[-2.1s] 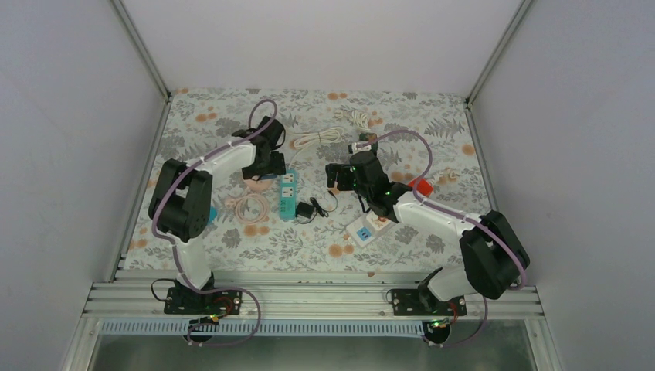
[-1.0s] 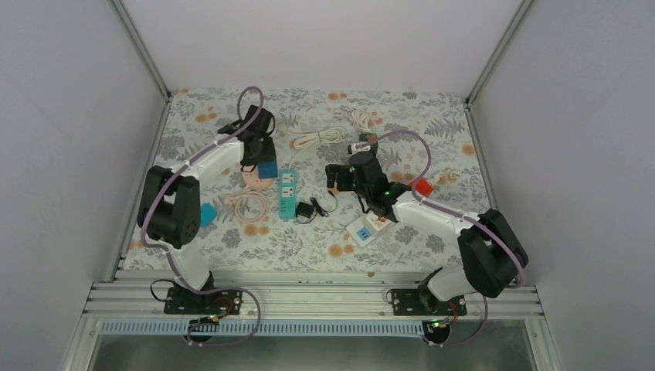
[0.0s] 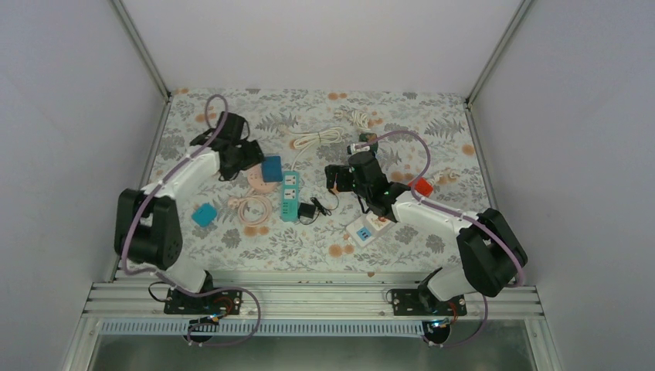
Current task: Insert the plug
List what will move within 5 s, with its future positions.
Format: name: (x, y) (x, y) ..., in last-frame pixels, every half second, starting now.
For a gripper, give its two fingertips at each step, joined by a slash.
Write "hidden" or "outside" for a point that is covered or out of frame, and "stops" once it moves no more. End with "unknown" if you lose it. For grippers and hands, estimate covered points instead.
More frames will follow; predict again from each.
cyan plug adapter: (205, 214) (205, 215) (205, 216) (217, 206) (261, 172) (302, 148) (309, 152) (315, 153) (323, 138) (322, 134) (315, 139)
robot's left gripper: (236, 170)/(261, 157) (196, 217)/(220, 197) (193, 225)/(214, 205) (197, 221)/(212, 206) (253, 168)/(274, 166) (296, 129)/(313, 146) (307, 138)/(318, 160) (309, 144)/(318, 167) (305, 135)/(321, 169) (297, 123)/(317, 155) (299, 126)/(309, 152)
robot's right gripper: (326, 168)/(355, 168) (326, 168)/(355, 168) (326, 168)/(355, 168) (326, 169)/(354, 169) (318, 170)/(344, 168) (326, 138)/(345, 135) (313, 139)/(328, 137) (312, 150)/(316, 148) (318, 147)/(320, 147) (336, 122)/(338, 121) (323, 138)/(323, 136)

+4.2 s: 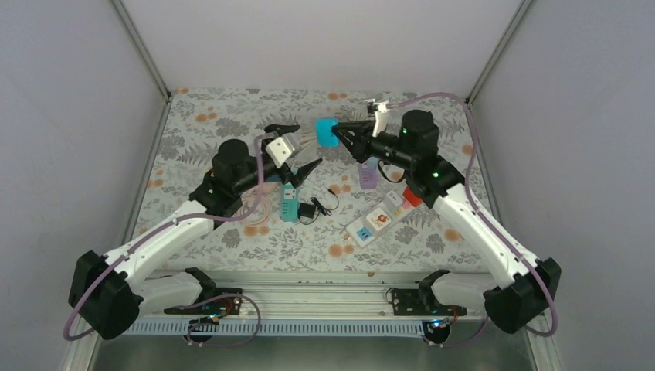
cyan plug adapter: (326, 131) (319, 136) (312, 141) (305, 145) (307, 143) (306, 143) (306, 143) (307, 144) (280, 143) hidden hidden
robot's left gripper: (299, 127)/(321, 160) (300, 125)/(316, 154) (305, 136)/(309, 157) (310, 141)/(311, 147) (313, 142)/(313, 146) (315, 143)/(314, 148) (318, 146)/(318, 149) (319, 146)/(319, 149) (291, 143)/(295, 143) (239, 173)/(244, 171) (248, 171)/(253, 170)
robot's right gripper: (333, 129)/(335, 127) (330, 127)/(331, 125) (320, 142)/(320, 139) (317, 138)/(317, 136) (318, 138)/(318, 135) (318, 138)/(317, 136) (317, 137)/(318, 135) (317, 140)/(317, 138) (336, 132)/(353, 127) (352, 142)/(378, 146) (353, 150)/(380, 153)

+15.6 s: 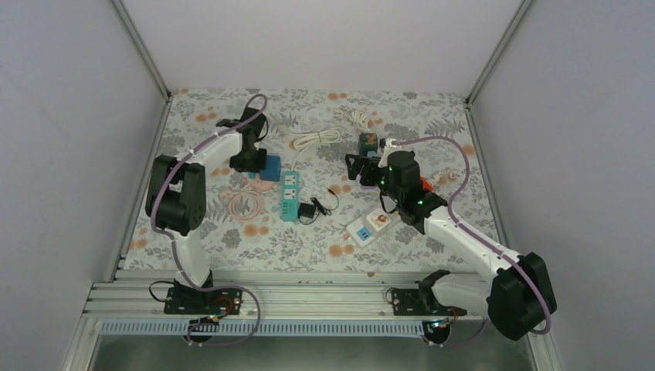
black power adapter with cord: (307, 210) (307, 210) (307, 210) (307, 210) (307, 210) (301, 202) (286, 178) (275, 165) (267, 161) (260, 157) (261, 157)
robot's left gripper: (250, 172)/(255, 172) (238, 168)/(254, 169) (224, 153)/(247, 151) (230, 143)/(254, 144) (235, 145)/(257, 147) (237, 146)/(260, 148) (265, 155)/(281, 158) (273, 156)/(285, 160) (276, 159)/(280, 161) (256, 154)/(263, 154) (256, 155)/(263, 155)
robot's right gripper: (347, 156)/(374, 159) (345, 158)/(371, 160) (321, 171)/(347, 167) (309, 211)/(323, 201) (303, 213)/(312, 203) (307, 207)/(314, 200) (289, 175)/(297, 165) (277, 168)/(283, 157) (272, 168)/(281, 152) (289, 174)/(315, 153) (324, 164)/(354, 157)

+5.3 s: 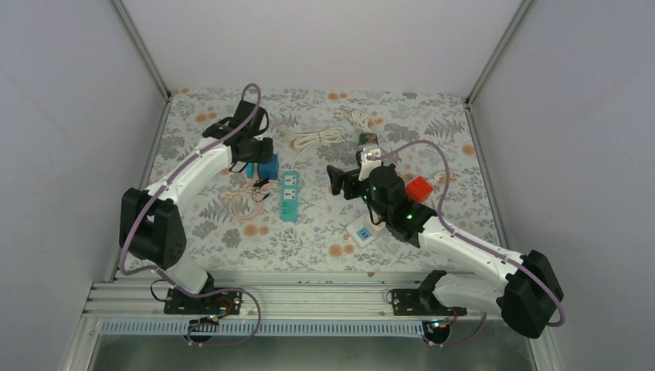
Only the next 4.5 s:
robot's left gripper: (260, 153)/(268, 154) (261, 155)/(269, 156) (261, 154)/(269, 154) (261, 151)/(269, 152) (262, 153)/(270, 154) (262, 154)/(270, 154) (262, 154)/(270, 155) (263, 159)/(271, 159) (255, 160)/(273, 162) (227, 133)/(263, 132)
robot's right gripper: (329, 167)/(359, 160) (333, 166)/(363, 160) (333, 166)/(363, 160) (332, 167)/(362, 161) (333, 167)/(363, 162) (333, 169)/(363, 163) (333, 169)/(363, 164) (333, 169)/(363, 164) (335, 169)/(365, 164) (360, 154)/(394, 155)

